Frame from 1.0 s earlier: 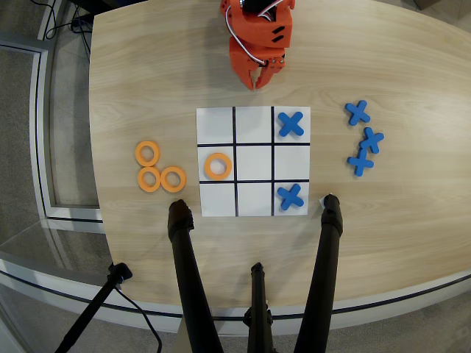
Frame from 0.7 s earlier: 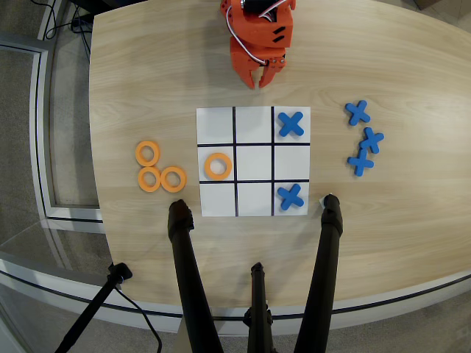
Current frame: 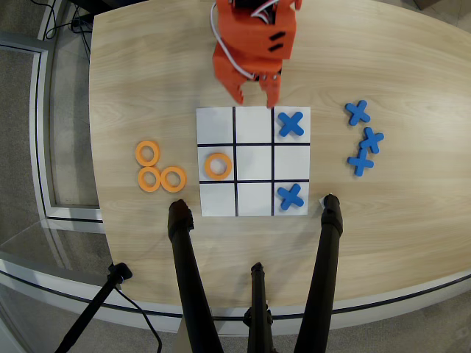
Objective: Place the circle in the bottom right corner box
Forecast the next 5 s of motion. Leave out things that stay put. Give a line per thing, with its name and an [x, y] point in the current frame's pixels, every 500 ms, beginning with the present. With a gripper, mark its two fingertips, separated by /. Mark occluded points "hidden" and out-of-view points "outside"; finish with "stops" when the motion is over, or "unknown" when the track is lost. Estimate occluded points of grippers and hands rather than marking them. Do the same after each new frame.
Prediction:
orange ring: [173, 179] [173, 179] hidden hidden hidden hidden hidden hidden hidden [172, 141] [160, 108]
gripper: [243, 105]/[260, 108] [200, 158]/[222, 168] [188, 179]/[206, 190] [177, 184]/[192, 194] [177, 184]/[191, 194] [174, 183]/[188, 193] [178, 179]/[192, 189] [182, 172]/[194, 181] [183, 160]/[194, 169] [180, 133]/[189, 144] [164, 100]/[171, 112]

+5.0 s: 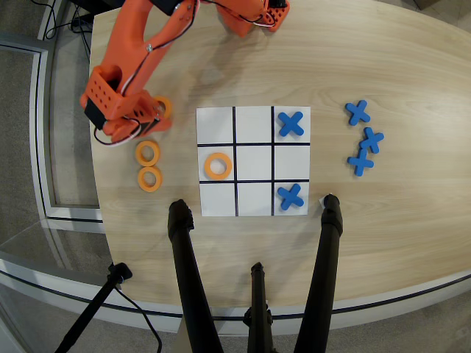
orange ring: [160, 108] [150, 90] hidden hidden [215, 128] hidden hidden hidden hidden [213, 124] [213, 124]
gripper: [164, 100]/[171, 112] [159, 93]/[160, 95] [160, 158]/[163, 160] [230, 142]/[232, 142] [226, 130]/[228, 131] [223, 127]/[225, 127] [220, 128]/[230, 132] [219, 144]/[233, 148] [247, 95]/[258, 96] [252, 86]/[252, 86] [193, 57]/[193, 57]

